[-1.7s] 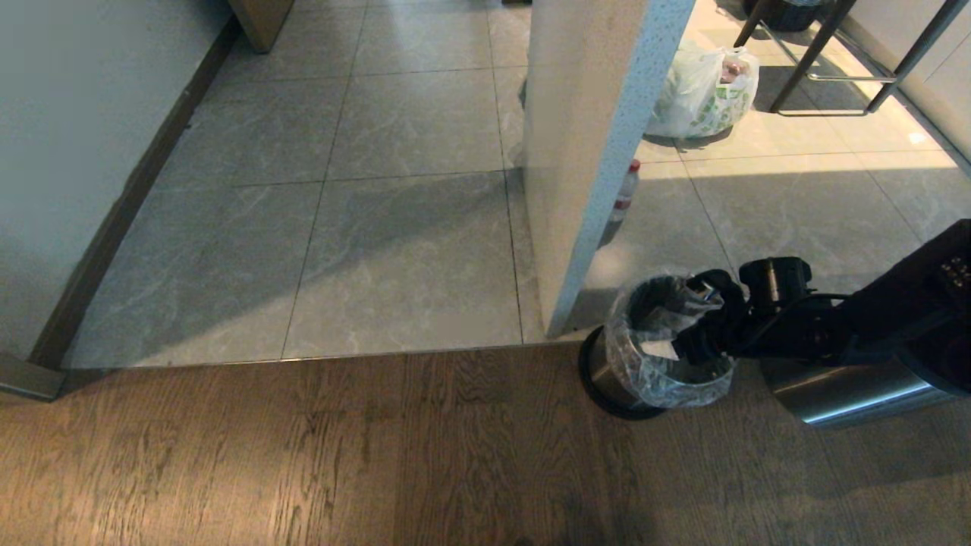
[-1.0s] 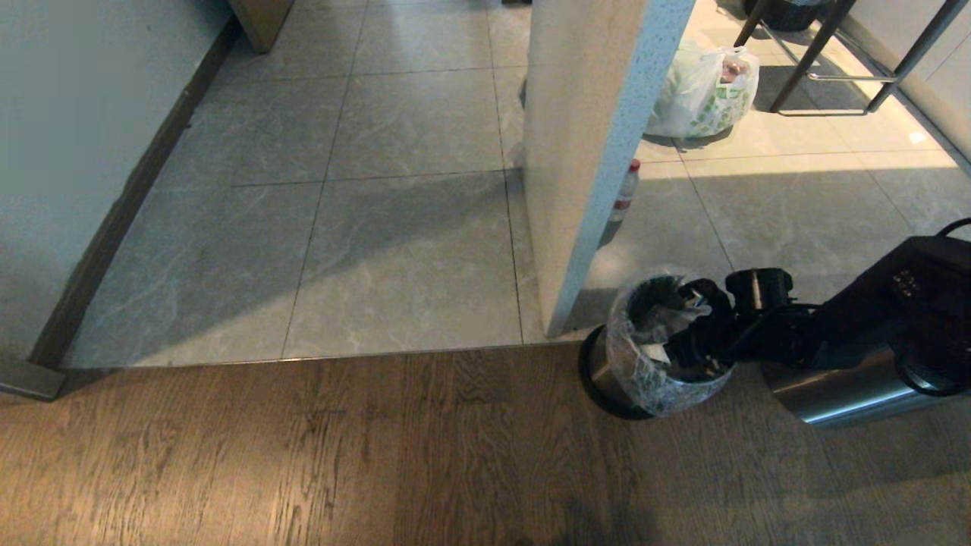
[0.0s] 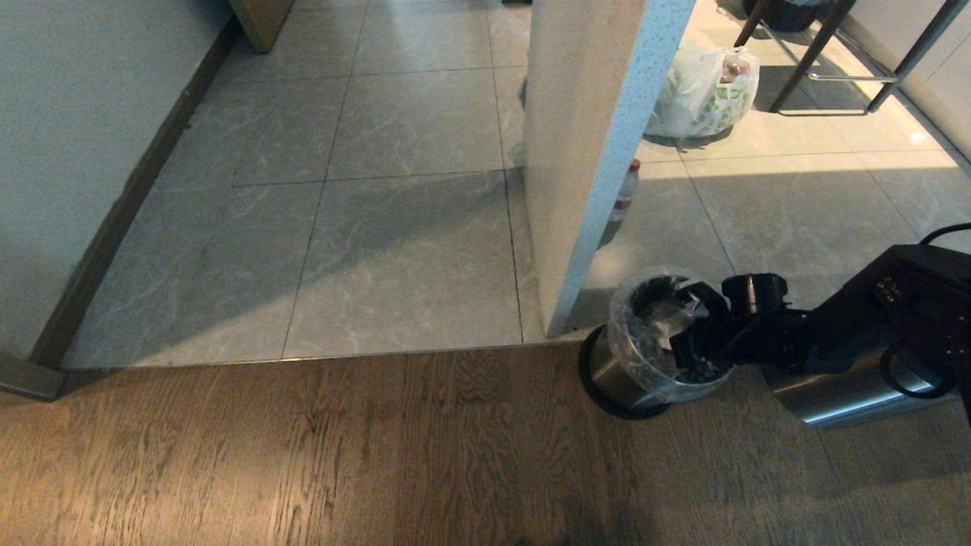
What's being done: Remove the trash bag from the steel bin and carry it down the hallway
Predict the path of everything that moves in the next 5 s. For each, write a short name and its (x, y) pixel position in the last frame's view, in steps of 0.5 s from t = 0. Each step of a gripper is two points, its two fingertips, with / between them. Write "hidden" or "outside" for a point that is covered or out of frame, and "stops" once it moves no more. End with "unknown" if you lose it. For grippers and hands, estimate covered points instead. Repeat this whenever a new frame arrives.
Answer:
translucent plastic trash bag: (668, 340) (677, 332) (702, 311) (753, 281) (824, 317) (862, 439) (863, 460) (866, 479) (878, 480) stops
robot's right gripper: (658, 340)/(661, 339) (669, 327)/(670, 327) (696, 302)/(697, 302) (735, 261)/(736, 260) (842, 299)/(844, 299) (949, 490)/(951, 489) outside outside outside stops

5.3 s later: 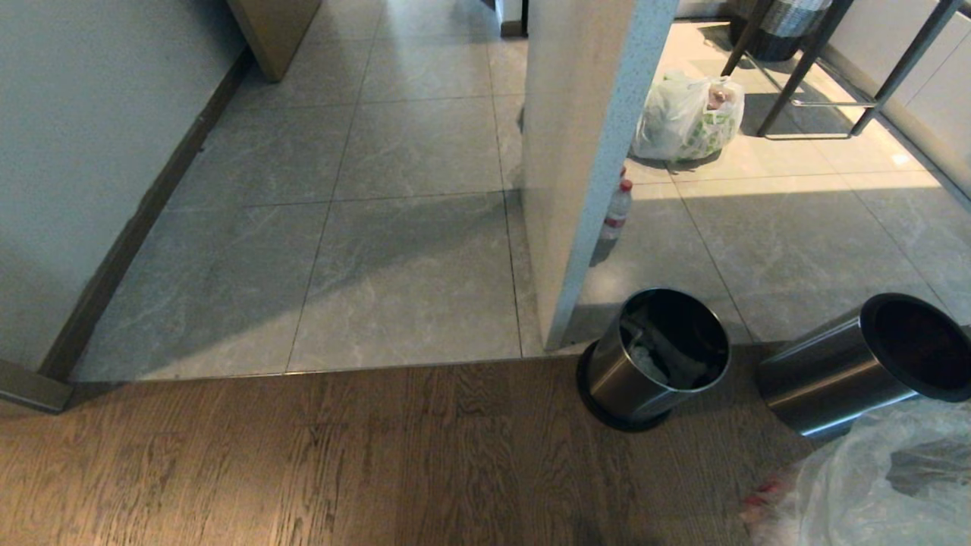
translucent plastic trash bag: (872, 479) (885, 482) (886, 485) (889, 490) (889, 491) (889, 491) (890, 491) (893, 490) (895, 491) (905, 499) (902, 497)

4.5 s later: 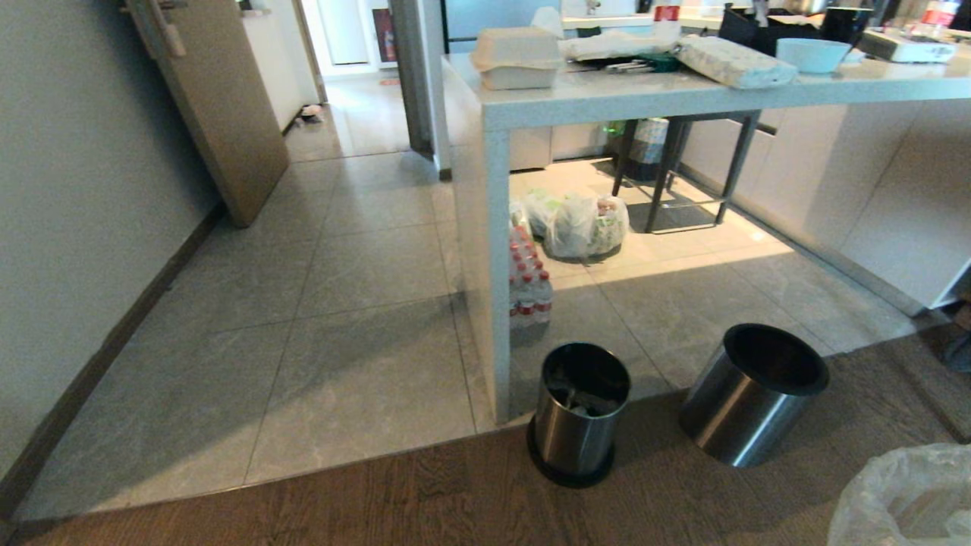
translucent plastic trash bag: (906, 499) (902, 497) (899, 494) (881, 493) (892, 493) (895, 495) stops

